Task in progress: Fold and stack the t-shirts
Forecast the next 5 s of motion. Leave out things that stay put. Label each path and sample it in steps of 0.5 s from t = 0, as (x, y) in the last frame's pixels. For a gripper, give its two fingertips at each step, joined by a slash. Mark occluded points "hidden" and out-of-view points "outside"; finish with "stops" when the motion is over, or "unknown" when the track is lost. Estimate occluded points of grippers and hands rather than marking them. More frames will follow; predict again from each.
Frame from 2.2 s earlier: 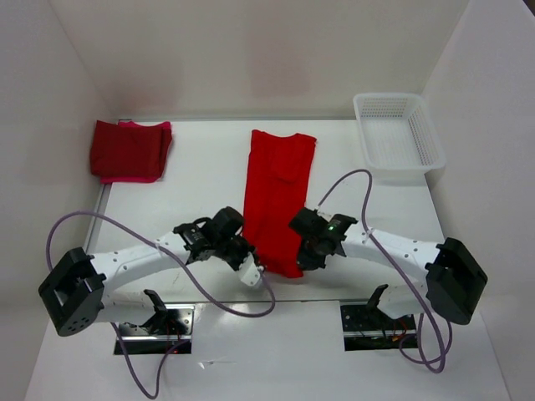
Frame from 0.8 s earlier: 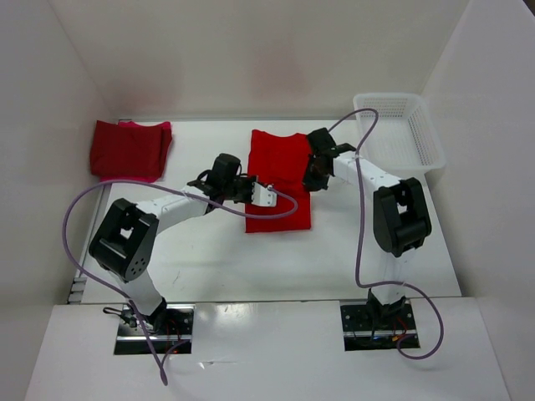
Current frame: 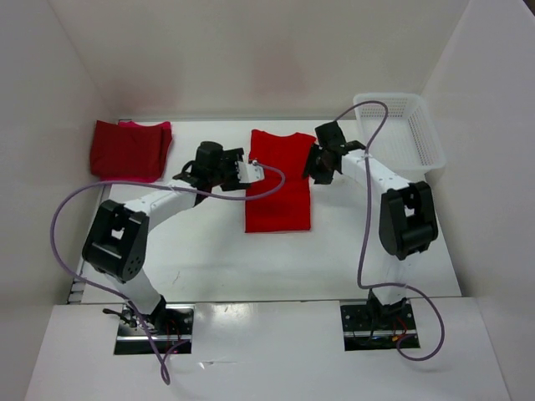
bright red t-shirt: (279, 182) (279, 182) (279, 182) (279, 182) (279, 182) (279, 182) (279, 182) (279, 182) (279, 182) (278, 196) (284, 221)
robot's left gripper: (237, 157)/(241, 178) (247, 206)/(242, 228) (245, 220)/(235, 241) (250, 218)/(240, 235) (253, 220)/(246, 230) (254, 223)/(248, 232) (256, 221)/(246, 236) (256, 225)/(247, 236) (253, 230)/(253, 230) (247, 243)/(247, 243) (247, 255)/(247, 255)
robot's right gripper: (303, 178)/(314, 182) (300, 194)/(300, 194) (292, 184)/(304, 188) (301, 216)/(313, 220) (301, 226)/(313, 231) (300, 228)/(311, 233) (299, 226)/(310, 231) (299, 226)/(310, 231) (303, 229)/(303, 229) (300, 246)/(300, 246) (304, 269)/(304, 269)

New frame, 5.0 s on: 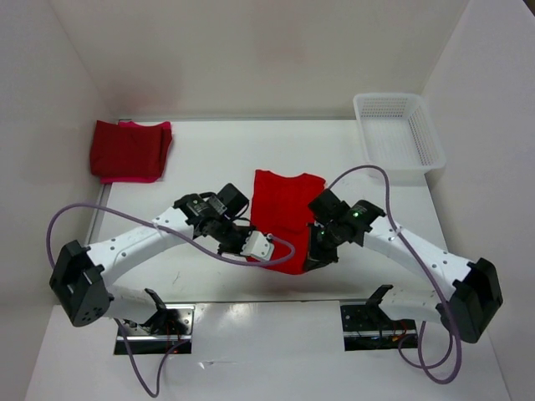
bright red t-shirt: (284, 221) (284, 220) (284, 219) (287, 215) (287, 211) (285, 209) (284, 209) (283, 209) (283, 209) (285, 208) (289, 209)
robot's left gripper: (247, 255)/(247, 255) (249, 226)/(249, 226) (260, 199)/(260, 199) (270, 184)/(270, 184) (272, 177)/(272, 178) (258, 156)/(269, 178) (239, 184)/(250, 201) (234, 192)/(246, 206) stops
robot's right gripper: (304, 269)/(304, 269) (310, 250)/(310, 250) (310, 229)/(310, 229) (319, 218)/(319, 218) (320, 204)/(325, 210) (330, 185)/(340, 194) (311, 212)/(321, 219) (299, 221)/(306, 225) (301, 223)/(309, 228) (306, 226)/(306, 226) (318, 218)/(326, 223)

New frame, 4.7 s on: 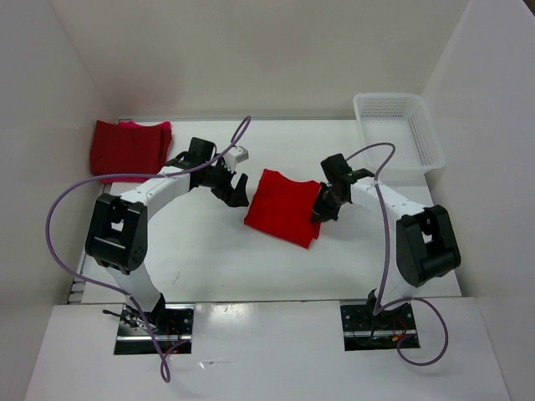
bright red t-shirt: (286, 208) (291, 209) (291, 209) (287, 210) (287, 211) (287, 211) (287, 211) (286, 210) (281, 209) (269, 201) (219, 167)
robot's left gripper: (234, 191)/(248, 204) (235, 193)/(249, 205) (238, 203)/(252, 213) (235, 208)/(250, 218) (236, 216)/(250, 225) (239, 210)/(252, 220) (246, 191)/(260, 199) (254, 198)/(267, 207) (269, 204)/(269, 205) (252, 187)/(252, 187) (205, 154)/(205, 154)
robot's right gripper: (311, 221)/(311, 221) (321, 215)/(331, 221) (333, 227)/(333, 227) (315, 230)/(315, 230) (315, 241)/(315, 241) (314, 249)/(314, 249) (324, 240)/(331, 244) (328, 235)/(337, 240) (336, 229)/(344, 235) (341, 227)/(349, 233) (340, 227)/(348, 233)

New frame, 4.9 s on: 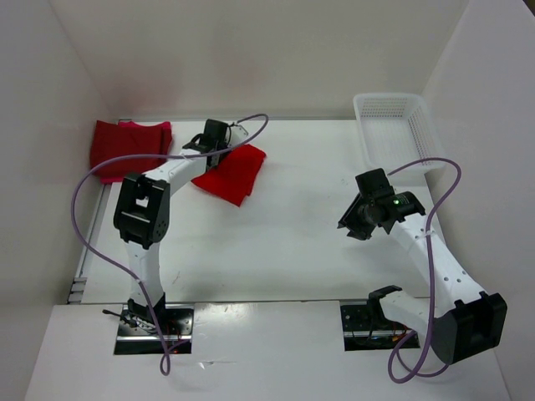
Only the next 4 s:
bright red t-shirt: (229, 171) (181, 152) (147, 142) (134, 144) (129, 145) stops
robot's left gripper: (210, 156)/(210, 156) (168, 138)/(168, 138) (124, 120)/(124, 120) (102, 130)/(102, 130) (88, 124)/(112, 133) (113, 109)/(141, 120) (183, 176)/(200, 189) (205, 220)/(216, 240) (208, 221)/(218, 241)
robot's right gripper: (340, 227)/(348, 233) (340, 227)/(348, 233) (340, 227)/(348, 233) (339, 228)/(348, 234) (336, 229)/(346, 235) (332, 225)/(346, 234) (331, 214)/(351, 225) (331, 212)/(353, 224) (330, 210)/(353, 222)

